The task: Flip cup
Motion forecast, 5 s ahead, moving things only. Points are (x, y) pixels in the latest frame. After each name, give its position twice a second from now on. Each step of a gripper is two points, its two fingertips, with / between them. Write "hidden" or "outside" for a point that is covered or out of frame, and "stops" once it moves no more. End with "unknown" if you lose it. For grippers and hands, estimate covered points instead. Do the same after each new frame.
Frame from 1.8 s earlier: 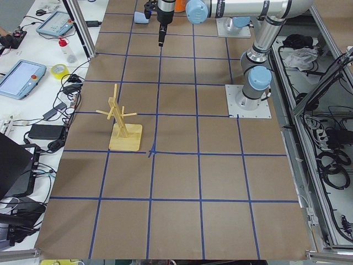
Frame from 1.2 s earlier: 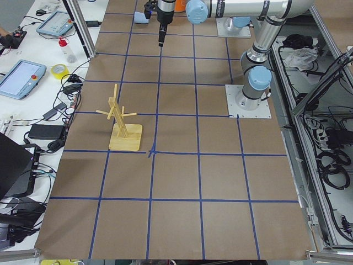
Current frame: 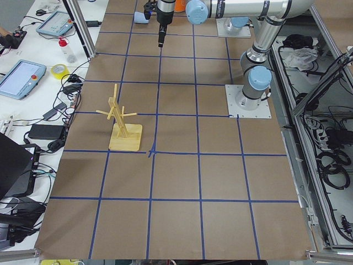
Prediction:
light blue cup: (141, 18) (141, 18) (141, 18) (141, 18) (141, 18) (141, 18) (139, 20) (137, 26) (141, 48) (145, 58) (150, 65)
left gripper: outside outside outside (142, 17)/(143, 12) (141, 19)/(141, 14) (139, 22)/(139, 16) (137, 26)/(138, 20) (136, 32)/(138, 26) (137, 48)/(146, 48) (140, 57)/(152, 58) (145, 63)/(156, 64)

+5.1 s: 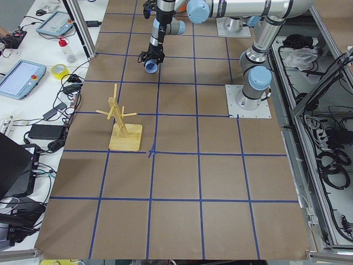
light blue cup: (151, 66) (151, 66) (151, 67) hidden hidden hidden hidden hidden hidden (137, 67) (133, 78)
right gripper: (160, 45)/(161, 40) (154, 57)/(156, 52) (147, 69)/(151, 64) (145, 74)/(150, 69) (147, 73)/(151, 68) (149, 71)/(153, 67) (149, 69)/(153, 66) (146, 68)/(150, 65) (142, 65)/(145, 62) (137, 65)/(139, 62) (133, 74)/(135, 71)

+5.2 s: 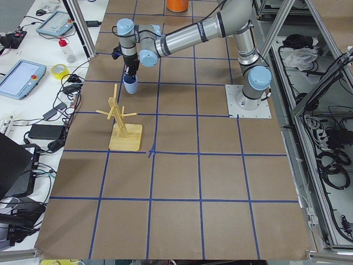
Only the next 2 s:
right gripper: (131, 78)/(133, 76) (133, 83)/(135, 81) (130, 81)/(137, 74) (136, 65)/(143, 56) (152, 47)/(154, 40)

